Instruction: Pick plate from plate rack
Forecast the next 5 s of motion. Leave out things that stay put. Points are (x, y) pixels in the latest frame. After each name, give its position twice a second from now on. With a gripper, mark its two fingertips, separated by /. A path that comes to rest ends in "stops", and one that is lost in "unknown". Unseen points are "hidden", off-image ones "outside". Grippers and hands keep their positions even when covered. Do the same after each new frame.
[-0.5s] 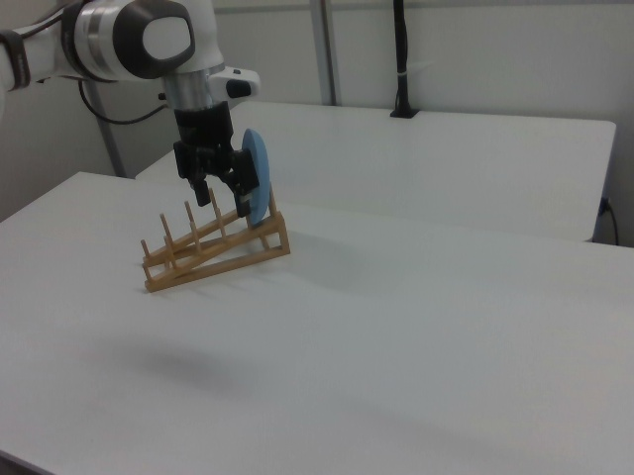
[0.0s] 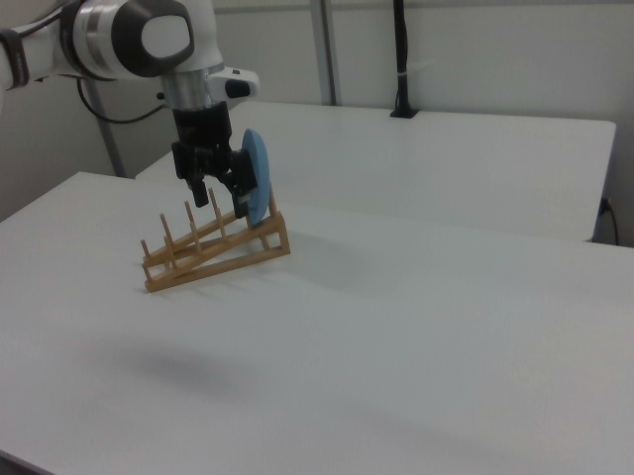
blue plate: (256, 177) (256, 177) (256, 177) (256, 177) (256, 177) (256, 177) (256, 177) (255, 175) (254, 164) (253, 158) (252, 174)
black robot gripper: (201, 206)/(241, 217) (205, 205)/(247, 214) (208, 203)/(252, 211) (217, 194)/(258, 198) (232, 175)/(262, 172) (248, 156)/(267, 146) (253, 154)/(265, 147) (257, 152)/(263, 148) (258, 143)/(264, 138) (262, 139)/(267, 135) (278, 166)/(283, 163)

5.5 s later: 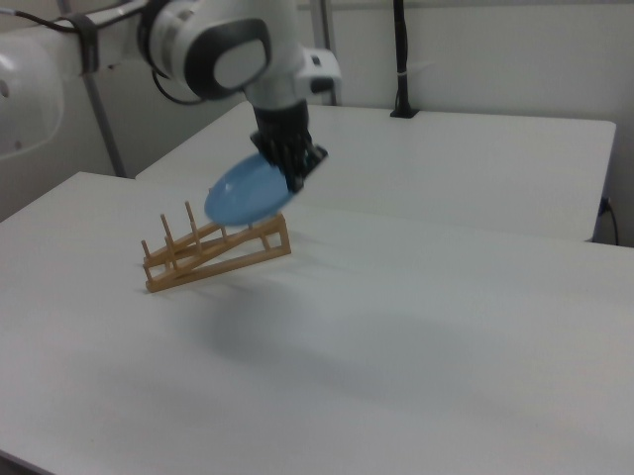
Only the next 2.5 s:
blue plate: (251, 189) (261, 255) (272, 322) (277, 357) stops
black robot gripper: (292, 191)/(298, 189) (301, 256)/(319, 259) (309, 321)/(340, 329) (294, 319)/(337, 328) (249, 251)/(299, 259) (201, 224)/(248, 232)

